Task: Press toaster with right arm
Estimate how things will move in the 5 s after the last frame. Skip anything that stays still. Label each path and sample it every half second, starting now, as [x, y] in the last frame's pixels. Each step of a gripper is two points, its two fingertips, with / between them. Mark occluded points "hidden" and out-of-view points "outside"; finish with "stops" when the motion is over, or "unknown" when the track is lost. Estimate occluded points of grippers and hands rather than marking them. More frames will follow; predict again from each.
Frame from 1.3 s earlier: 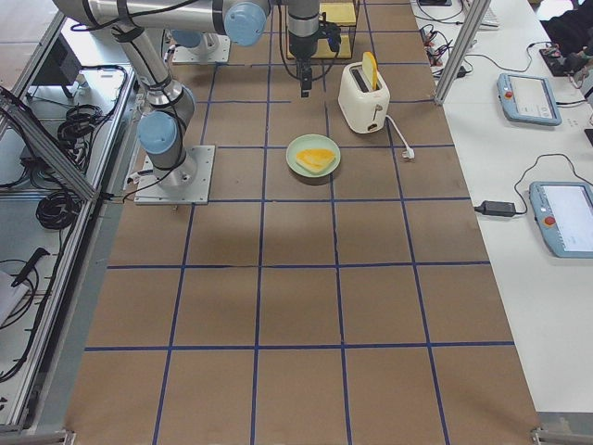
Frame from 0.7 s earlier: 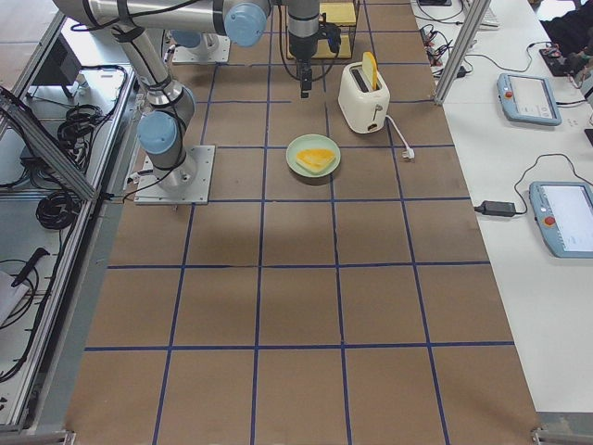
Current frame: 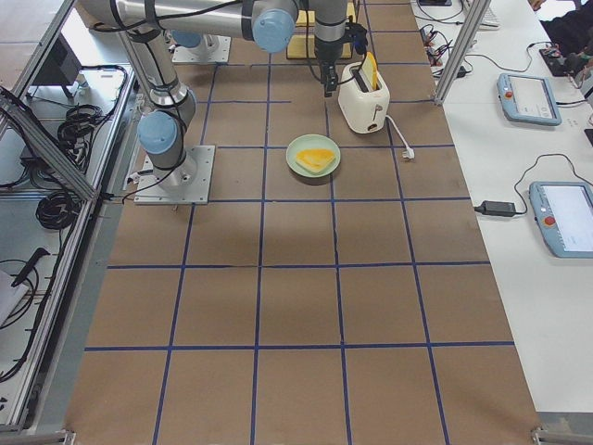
black robot gripper: [328, 96]/[332, 91] [354, 102]/[357, 97] [378, 108]/[382, 104] [378, 109]/[382, 106] [379, 111]/[383, 109] [379, 113]/[383, 111] [379, 114]/[383, 113] [380, 118]/[384, 117] [382, 122]/[385, 120] [382, 125]/[386, 123] [375, 106]/[379, 103]

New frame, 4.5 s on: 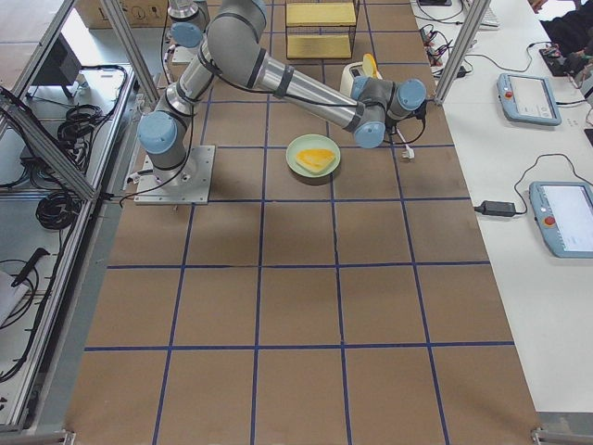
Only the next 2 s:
black robot gripper: [383, 126]/[386, 124] [375, 107]/[379, 103] [367, 87]/[372, 83] [356, 72]/[361, 66] [332, 75]/[336, 68]

